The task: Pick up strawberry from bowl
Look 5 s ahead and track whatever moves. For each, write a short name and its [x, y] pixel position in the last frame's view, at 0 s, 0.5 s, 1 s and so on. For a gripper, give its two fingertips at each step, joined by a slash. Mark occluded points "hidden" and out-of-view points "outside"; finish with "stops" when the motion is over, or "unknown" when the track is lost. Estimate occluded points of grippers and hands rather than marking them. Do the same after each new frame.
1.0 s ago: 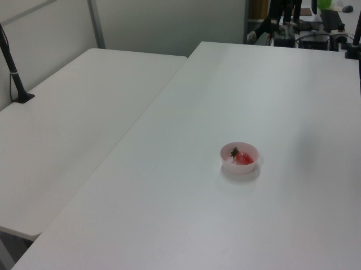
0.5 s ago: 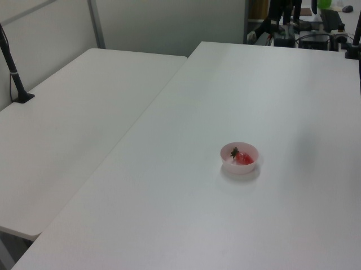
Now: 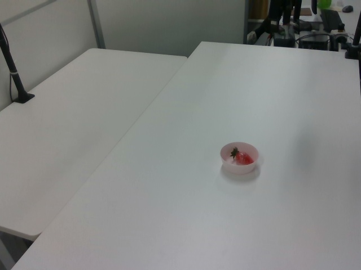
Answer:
red strawberry: [242, 157] [242, 157] [242, 157] [242, 157] [242, 157] [242, 157] [239, 154] [240, 135] [273, 114] [290, 131] [298, 130]
gripper: [285, 23]/[274, 32] [271, 43]/[269, 55] [254, 101]/[247, 114] [244, 135]/[236, 150] [243, 149]/[236, 161] [243, 151]/[237, 164] [240, 155]/[236, 162] [238, 136]/[233, 143] [272, 112]/[269, 119] [290, 114]/[287, 126] [281, 87]/[274, 103]

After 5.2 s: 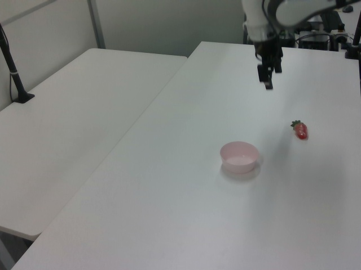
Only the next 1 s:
gripper: [278, 73]/[270, 88] [279, 27]/[265, 36] [275, 19]/[261, 27]

